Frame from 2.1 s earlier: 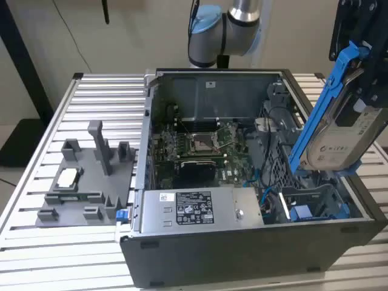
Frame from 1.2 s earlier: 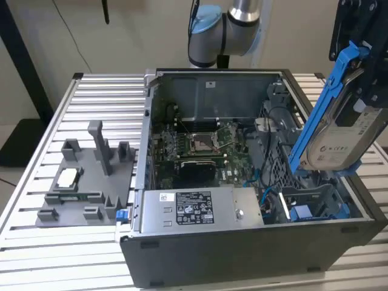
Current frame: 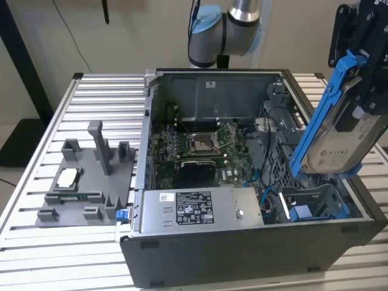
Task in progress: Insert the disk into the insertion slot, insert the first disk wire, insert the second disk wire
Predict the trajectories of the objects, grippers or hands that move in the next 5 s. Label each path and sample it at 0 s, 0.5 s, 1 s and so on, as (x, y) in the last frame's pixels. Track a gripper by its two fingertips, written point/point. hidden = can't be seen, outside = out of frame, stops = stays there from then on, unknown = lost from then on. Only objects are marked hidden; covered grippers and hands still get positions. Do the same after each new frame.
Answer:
hard disk in blue caddy: (349, 125) (350, 129) (350, 133) (350, 136) (350, 136) (351, 138) (351, 141) (348, 147) (344, 152) (341, 158) (337, 164)
black two-finger gripper: (339, 123)/(343, 131) (339, 127)/(343, 135) (339, 130)/(343, 138) (339, 133)/(344, 141) (339, 133)/(344, 141) (340, 135)/(344, 143) (340, 138)/(344, 145) (337, 143)/(341, 151) (334, 148)/(338, 156) (331, 154)/(335, 161) (329, 159)/(332, 167)

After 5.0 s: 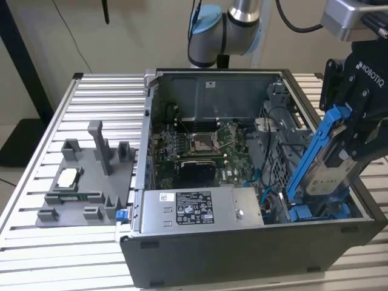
hard disk in blue caddy: (337, 164) (335, 166) (333, 169) (332, 170) (330, 171) (328, 174) (326, 177) (325, 180) (324, 182) (324, 185) (324, 187)
black two-finger gripper: (329, 159)/(332, 167) (327, 162)/(330, 169) (326, 164)/(329, 172) (324, 165)/(328, 173) (323, 166)/(326, 174) (320, 169)/(324, 177) (318, 173)/(322, 181) (316, 175)/(320, 183) (314, 175)/(319, 185) (314, 173)/(320, 185) (314, 171)/(322, 185)

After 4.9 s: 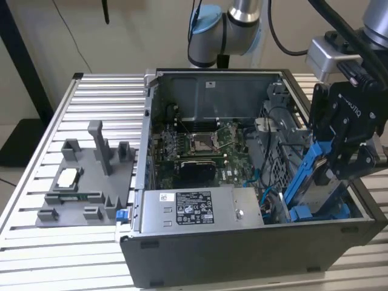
hard disk in blue caddy: (324, 187) (324, 188) (323, 187) (322, 186) (318, 190) (303, 212) (297, 221) stops
black two-finger gripper: (314, 172)/(321, 185) (312, 169)/(322, 186) (312, 169)/(321, 185) (313, 171)/(318, 182) (312, 169)/(318, 181) (310, 161)/(319, 179) (309, 156)/(320, 176) (308, 153)/(322, 168) (307, 151)/(320, 164) (307, 151)/(315, 162) (307, 151)/(315, 162)

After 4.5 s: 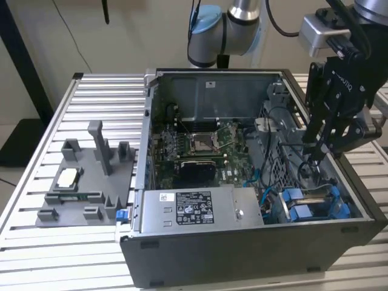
black disk cable: (301, 146) (301, 146) (301, 146) (301, 146) (301, 146) (301, 146) (301, 146) (301, 147) (302, 149) (303, 152) (305, 155)
black two-finger gripper: (307, 151)/(315, 162) (307, 151)/(315, 162) (307, 152)/(314, 161) (307, 152)/(313, 159) (308, 151)/(311, 154) (307, 150)/(310, 153) (306, 149)/(309, 152) (306, 150)/(309, 153) (307, 152)/(310, 155) (309, 158)/(312, 161) (312, 164)/(315, 167)

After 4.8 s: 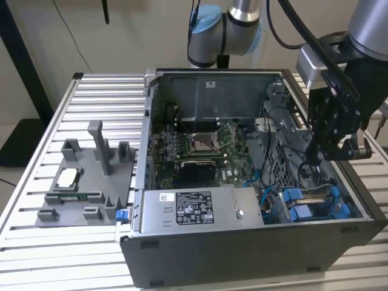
black disk cable: (304, 155) (306, 156) (307, 158) (308, 160) (311, 160) (311, 160) (311, 162) (311, 163) stops
black two-finger gripper: (311, 162)/(314, 165) (313, 167)/(316, 170) (315, 172)/(318, 175) (317, 177)/(320, 180) (321, 180)/(324, 183) (322, 183)/(325, 186) (320, 186)/(323, 189) (320, 187)/(323, 191) stops

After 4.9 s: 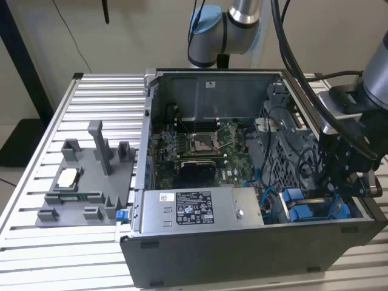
black two-finger gripper: (318, 190)/(322, 193) (321, 183)/(326, 188) (324, 176)/(329, 183) (327, 169)/(333, 179) (330, 162)/(336, 174) (332, 158)/(339, 169) (335, 157)/(343, 165) (337, 155)/(346, 161) (337, 153)/(346, 159) (336, 152)/(345, 158) (335, 152)/(343, 157)

